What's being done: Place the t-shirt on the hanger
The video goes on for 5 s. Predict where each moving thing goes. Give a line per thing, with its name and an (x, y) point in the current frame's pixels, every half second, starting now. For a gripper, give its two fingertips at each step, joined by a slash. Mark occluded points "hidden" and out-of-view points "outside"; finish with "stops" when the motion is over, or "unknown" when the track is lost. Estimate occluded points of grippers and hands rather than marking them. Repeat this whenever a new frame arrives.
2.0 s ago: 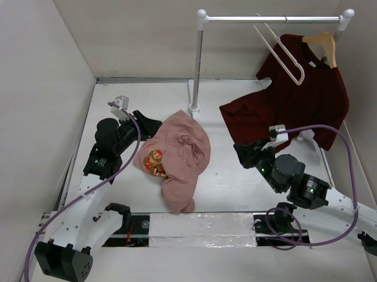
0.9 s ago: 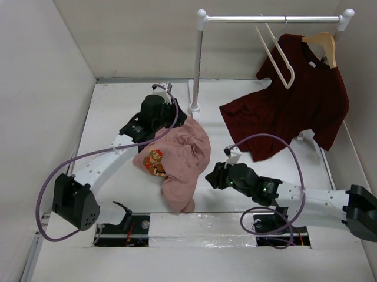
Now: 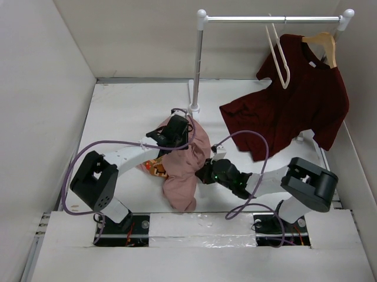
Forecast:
pink t-shirt: (178, 159) (181, 162) (185, 166) (184, 165) (183, 162) (185, 155) (188, 155) (189, 155) (191, 155) stops
robot's left gripper: (182, 143)/(185, 143) (181, 143)/(186, 142) (187, 143)/(194, 144) (191, 143)/(191, 143) (178, 116)/(178, 116) (194, 118)/(197, 117) (172, 134)/(172, 134) (167, 167)/(175, 165) (178, 160)/(178, 160) (184, 140)/(184, 140) (185, 143)/(185, 143)
robot's right gripper: (196, 171)/(196, 171) (214, 184)/(214, 184) (216, 205)/(216, 205) (215, 200)/(215, 200) (214, 191)/(214, 191) (212, 193)/(212, 193) (216, 185)/(216, 185) (218, 185)/(218, 185) (217, 185)/(217, 185) (210, 172)/(211, 171) (195, 162)/(200, 158)

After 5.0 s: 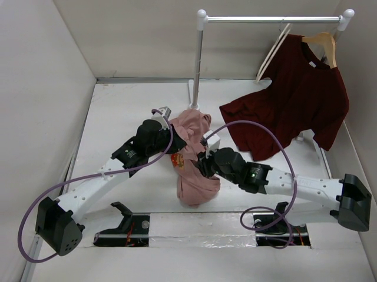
robot's left gripper: (185, 143)/(185, 143) (186, 144)/(186, 144) (186, 141)/(186, 141) (182, 135)/(182, 135) (188, 146)/(194, 147) (194, 144)/(201, 146) (193, 141)/(198, 141) (197, 139)/(197, 139) (204, 148)/(204, 148) (207, 147)/(207, 147) (206, 150)/(206, 150)
robot's right gripper: (195, 161)/(200, 157) (191, 158)/(197, 154) (193, 152)/(193, 152) (199, 132)/(199, 132) (200, 129)/(200, 129) (203, 129)/(203, 129) (205, 131)/(205, 131) (205, 133)/(205, 133) (210, 140)/(220, 137) (245, 89)/(245, 89) (287, 40)/(305, 44)

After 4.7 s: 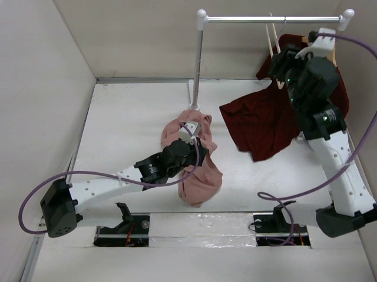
cream plastic hanger: (275, 51) (275, 51) (275, 51) (277, 50) (280, 47) (263, 73) (237, 119) (232, 143) (223, 156) (210, 152) (207, 149)
robot's left gripper: (206, 149)/(206, 149) (205, 150)/(205, 150) (204, 151)/(204, 151) (204, 151)/(204, 151) (203, 151)/(203, 151) (201, 146)/(201, 146) (194, 128)/(194, 128) (189, 117)/(189, 117) (190, 117)/(190, 117) (186, 117)/(186, 117) (175, 113)/(175, 113)
robot's right gripper: (275, 53)/(289, 56) (280, 46)/(294, 49) (278, 52)/(285, 53) (281, 52)/(282, 52) (286, 50)/(287, 51) (274, 75)/(275, 75) (249, 125)/(249, 125) (243, 158)/(243, 158) (234, 159)/(235, 159) (215, 156)/(216, 156) (218, 151)/(219, 151)

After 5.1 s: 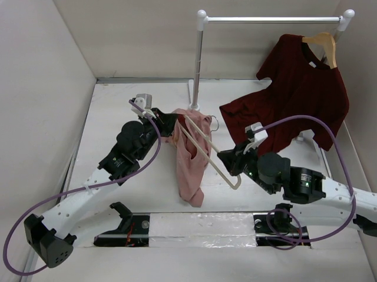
pink t-shirt: (190, 150) (191, 146) (188, 137) (187, 127) (191, 115) (191, 117) (192, 118) (192, 119) (189, 120) (190, 118) (191, 121)
cream plastic hanger: (207, 148) (195, 140) (190, 121) (188, 103) (200, 88) (199, 94) (199, 97) (197, 100) (191, 101) (193, 96) (196, 99)
robot's left gripper: (175, 114)/(175, 114) (179, 118)/(179, 118) (186, 125)/(186, 125) (190, 129)/(190, 129) (184, 134)/(184, 134) (177, 117)/(185, 121) (188, 101)/(197, 104) (193, 98)/(197, 100) (196, 107)/(196, 107) (190, 112)/(195, 115) (182, 88)/(190, 88)
robot's right gripper: (218, 150)/(219, 150) (199, 145)/(200, 145) (192, 121)/(193, 121) (193, 120)/(194, 119) (208, 104)/(209, 104) (203, 110)/(204, 109) (209, 112)/(210, 111) (203, 116)/(204, 115) (201, 114)/(202, 113) (200, 109)/(201, 109) (206, 113)/(207, 112)

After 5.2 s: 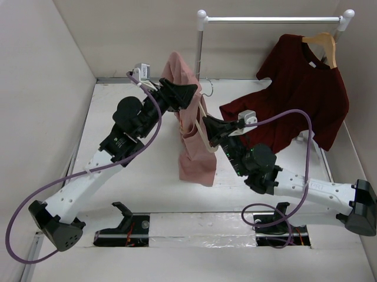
pink t-shirt: (191, 123) (191, 124) (190, 124) (192, 126) (193, 126) (193, 126) (192, 124) (192, 129) (191, 134) (190, 144) (189, 147)
cream plastic hanger: (196, 102) (193, 104) (186, 104) (182, 110) (183, 110) (183, 110) (186, 103) (186, 103) (184, 114) (183, 131) (183, 136)
robot's left gripper: (185, 85)/(194, 84) (187, 86)/(196, 83) (189, 87)/(190, 87) (185, 94)/(186, 94) (186, 95)/(187, 95) (184, 94)/(185, 94) (188, 84)/(189, 84) (188, 80)/(188, 80) (187, 99)/(188, 98) (188, 116)/(188, 116) (187, 120)/(188, 119)
robot's right gripper: (204, 115)/(205, 115) (202, 117)/(203, 116) (193, 120)/(194, 120) (206, 138)/(206, 138) (195, 150)/(203, 145) (194, 149)/(194, 149) (198, 173)/(198, 173) (200, 170)/(200, 170) (188, 156)/(188, 156) (198, 156)/(198, 155) (186, 140)/(194, 135)

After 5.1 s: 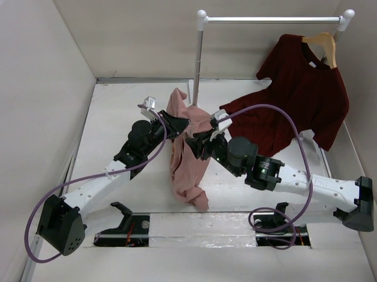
pink t-shirt: (189, 147) (189, 148) (190, 148) (191, 148) (192, 148) (194, 150) (194, 150) (194, 150) (195, 151) (196, 151) (201, 153)
cream plastic hanger: (183, 136) (182, 138) (182, 138) (183, 138) (186, 138) (189, 140) (191, 140) (191, 140) (192, 139) (195, 139) (202, 141)
robot's left gripper: (187, 120)/(188, 120) (186, 121)/(187, 121) (187, 121)/(187, 121) (187, 122)/(188, 122) (189, 125)/(190, 125) (193, 129)/(194, 129) (193, 128)/(194, 128) (193, 127)/(193, 127) (193, 128)/(193, 128) (192, 127)/(193, 127) (172, 109)/(177, 107)
robot's right gripper: (186, 137)/(193, 133) (182, 140)/(187, 137) (192, 150)/(200, 146) (196, 142)/(196, 142) (203, 123)/(203, 123) (197, 119)/(198, 119) (211, 126)/(211, 126) (200, 144)/(204, 140) (193, 145)/(197, 141) (195, 138)/(195, 138) (208, 138)/(208, 138)

